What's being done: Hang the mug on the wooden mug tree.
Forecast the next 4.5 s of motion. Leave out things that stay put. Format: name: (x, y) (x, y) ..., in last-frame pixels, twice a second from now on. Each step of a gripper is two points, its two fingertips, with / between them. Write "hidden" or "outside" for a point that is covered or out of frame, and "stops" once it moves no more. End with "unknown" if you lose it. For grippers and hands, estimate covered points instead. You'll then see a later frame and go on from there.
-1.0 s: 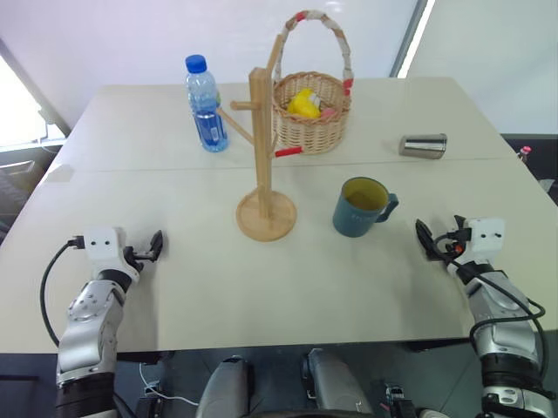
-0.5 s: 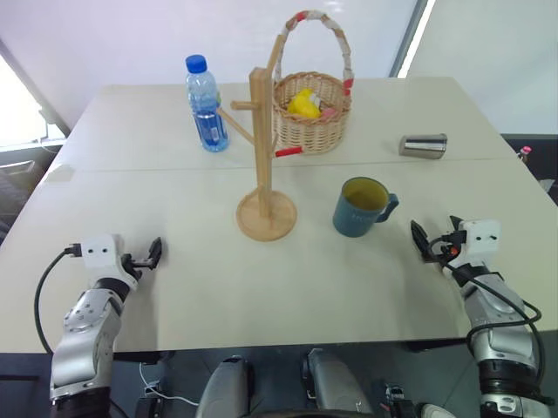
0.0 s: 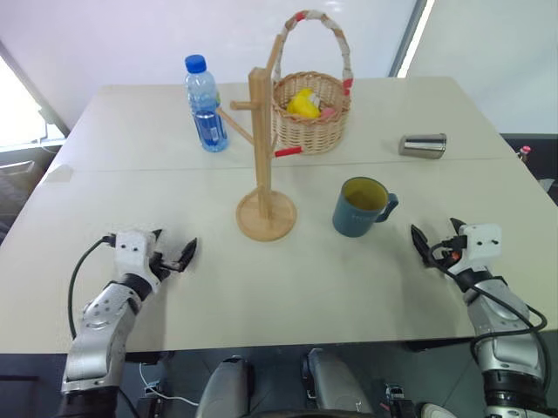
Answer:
teal mug with yellow interior: (363, 206) (363, 206) (363, 206) (363, 206) (352, 200) (333, 188) (315, 177) (304, 181) (298, 183) (291, 184)
left gripper: (196, 238)/(162, 229) (251, 271)/(226, 244) (260, 272)/(236, 243) (260, 271)/(236, 241) (262, 264)/(237, 234) (266, 254)/(241, 222) (269, 243)/(244, 210) (264, 233)/(237, 202) (259, 226)/(231, 196) (255, 219)/(226, 190)
right gripper: (412, 225)/(450, 218) (386, 230)/(421, 215) (383, 215)/(417, 199) (379, 213)/(402, 196) (369, 192)/(378, 182) (347, 166)/(353, 156) (325, 140)/(329, 129) (313, 144)/(317, 127) (306, 144)/(311, 120) (300, 144)/(306, 112)

